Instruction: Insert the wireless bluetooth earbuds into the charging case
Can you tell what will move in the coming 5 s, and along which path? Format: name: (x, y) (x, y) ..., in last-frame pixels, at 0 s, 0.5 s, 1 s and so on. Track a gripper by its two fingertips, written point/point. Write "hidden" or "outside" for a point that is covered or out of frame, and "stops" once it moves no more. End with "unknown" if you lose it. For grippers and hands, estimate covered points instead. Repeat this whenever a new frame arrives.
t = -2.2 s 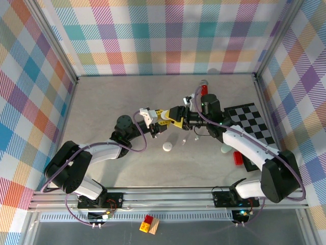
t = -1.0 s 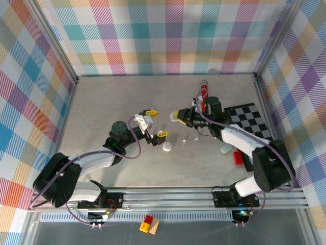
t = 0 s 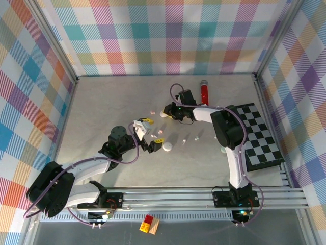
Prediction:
white round charging case: (168, 146) (168, 146) (168, 146) hidden hidden hidden (174, 140) (176, 140) (178, 140) (179, 138) (181, 132)
robot's left gripper: (154, 123)/(164, 138) (154, 121)/(165, 136) (158, 129)/(171, 140) (161, 140)/(174, 148) (162, 145)/(171, 152) (165, 145)/(171, 149) (168, 138)/(173, 144) (173, 136)/(177, 143) (175, 137)/(178, 144) (175, 135)/(179, 143) (177, 127)/(183, 138)
robot's right gripper: (164, 113)/(166, 114) (168, 112)/(177, 116) (186, 120)/(196, 123) (188, 120)/(198, 124) (189, 122)/(199, 125) (189, 122)/(199, 125) (195, 122)/(207, 123) (187, 135)/(195, 133) (178, 137)/(183, 136) (178, 135)/(179, 135) (185, 128)/(186, 127)

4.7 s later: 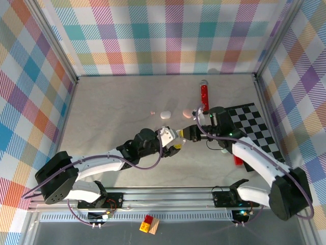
white round charging case: (180, 137) (182, 130) (181, 128) (180, 130) (180, 130) (181, 129) (181, 128) (181, 129) (173, 130) (168, 130) (167, 131)
robot's left gripper: (173, 132)/(180, 144) (181, 127)/(183, 135) (183, 132)/(182, 138) (183, 131)/(182, 135) (183, 131)/(182, 135) (182, 132)/(182, 134) (182, 131)/(182, 134) (182, 133)/(183, 135) (173, 133)/(174, 136) (168, 132)/(169, 135) (167, 134)/(168, 137)
robot's right gripper: (180, 133)/(182, 132) (186, 125)/(187, 123) (185, 126)/(185, 124) (184, 129)/(185, 127) (184, 129)/(185, 127) (184, 128)/(185, 126) (183, 125)/(188, 118) (187, 121)/(194, 114) (193, 120)/(203, 122) (187, 136)/(192, 138) (183, 138)/(187, 139)

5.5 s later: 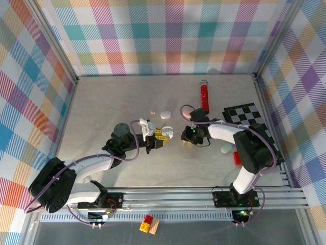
white earbud: (184, 141) (183, 142) (186, 137) (188, 127) (180, 127) (172, 128) (171, 128) (170, 129) stops
robot's right gripper: (183, 139)/(186, 141) (183, 139)/(185, 140) (186, 133)/(188, 133) (189, 122)/(191, 121) (181, 125)/(183, 123) (172, 126)/(174, 124) (171, 126)/(173, 125) (171, 127)/(173, 126) (172, 129)/(173, 128) (170, 134)/(174, 129) (171, 130)/(178, 124)

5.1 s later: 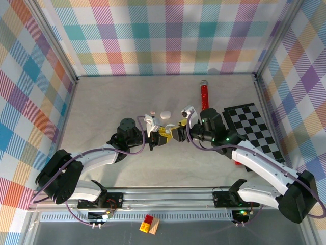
white round charging case: (170, 130) (170, 131) (167, 126) (147, 119) (128, 112) (112, 106) (113, 106) (115, 107) (118, 109) (121, 110) (122, 110)
white earbud: (170, 132) hidden (168, 127) (148, 119) (128, 112) (112, 106) (113, 106) (115, 107) (118, 109) (121, 110) (122, 110)
white earbud: hidden hidden hidden hidden hidden (154, 136) (155, 137) (163, 142) (177, 150) (187, 157) (187, 157)
robot's left gripper: (170, 133)/(171, 135) (170, 133)/(171, 135) (167, 128)/(168, 130) (147, 116)/(149, 117) (116, 107)/(118, 107) (114, 109)/(116, 108) (114, 109)/(117, 109) (116, 110)/(118, 110) (121, 111)/(123, 112) (123, 113)/(126, 113) (124, 113)/(126, 114)
robot's right gripper: (171, 130)/(178, 125) (169, 128)/(177, 123) (173, 123)/(183, 118) (170, 127)/(178, 126) (151, 131)/(157, 129) (148, 134)/(153, 132) (151, 136)/(153, 134) (157, 139)/(159, 137) (178, 150)/(180, 149) (183, 155)/(187, 153) (180, 153)/(185, 150)

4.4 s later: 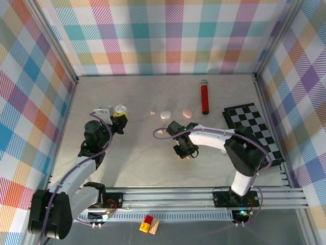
white round charging case: (121, 110) (122, 110) (122, 111) (125, 112) (128, 113) (131, 113) (145, 117) (159, 122) (170, 125) stops
white earbud: (121, 110) (122, 110) (122, 111) (125, 112) (128, 113) (131, 113) hidden hidden hidden hidden hidden
white earbud: (187, 157) (187, 157) (187, 157) (186, 154) (185, 150) (184, 147) (180, 139) (175, 131) (172, 125) stops
robot's left gripper: (123, 113)/(125, 113) (124, 113)/(126, 114) (124, 115)/(126, 115) (124, 115)/(126, 115) (124, 115)/(126, 115) (131, 117)/(134, 118) (154, 125)/(156, 127) (168, 128)/(170, 131) (171, 129)/(173, 131) stops
robot's right gripper: (183, 155)/(186, 153) (181, 153)/(186, 150) (183, 157)/(187, 154) (184, 157)/(187, 155) (184, 156)/(187, 155) (182, 146)/(184, 145) (177, 127)/(179, 126) (174, 124)/(176, 123) (173, 123)/(175, 122) stops

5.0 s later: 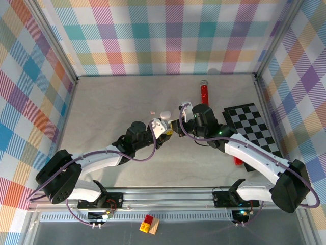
white round charging case: (170, 125) (170, 124) (171, 123) (171, 123) (171, 123) (171, 123) (171, 123) (171, 122) (173, 120) (174, 119) (176, 119)
white earbud: (171, 125) (171, 124) (172, 124) (172, 124) (173, 124) (172, 124) (172, 124) (174, 123) (175, 121) (177, 120) (179, 121)
robot's left gripper: (171, 129)/(172, 131) (171, 128)/(173, 130) (172, 127)/(173, 129) (172, 127)/(173, 129) (171, 127)/(173, 129) (171, 127)/(173, 130) (172, 127)/(173, 130) (172, 127)/(173, 129) (172, 126)/(173, 128) (173, 121)/(175, 124) (175, 123)/(177, 125)
robot's right gripper: (172, 123)/(173, 122) (172, 123)/(173, 122) (172, 122)/(173, 121) (173, 122)/(175, 121) (172, 123)/(174, 122) (171, 123)/(173, 122) (173, 123)/(174, 122) (174, 123)/(175, 122) (173, 124)/(175, 124) (181, 124)/(188, 122) (181, 125)/(188, 123)

